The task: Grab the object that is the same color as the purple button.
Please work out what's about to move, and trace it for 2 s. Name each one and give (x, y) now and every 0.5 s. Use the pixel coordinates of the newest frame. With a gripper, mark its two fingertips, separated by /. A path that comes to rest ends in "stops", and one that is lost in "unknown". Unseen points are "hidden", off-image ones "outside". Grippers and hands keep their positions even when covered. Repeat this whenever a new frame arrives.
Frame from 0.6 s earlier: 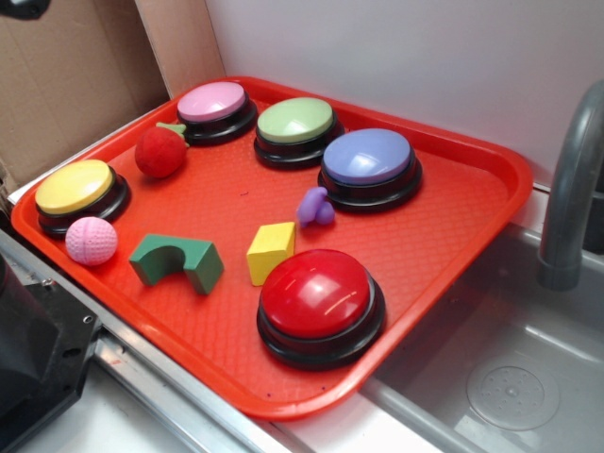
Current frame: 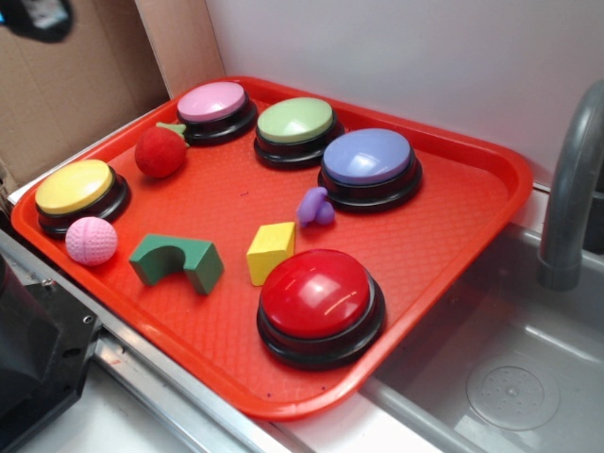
small purple toy: (315, 207) (315, 207) (315, 207) (315, 207) (301, 187)
robot's right gripper: (2, 24)/(47, 35) (171, 103)/(228, 123) (259, 168)/(321, 191) (289, 202)/(346, 227) (292, 196)/(329, 215)

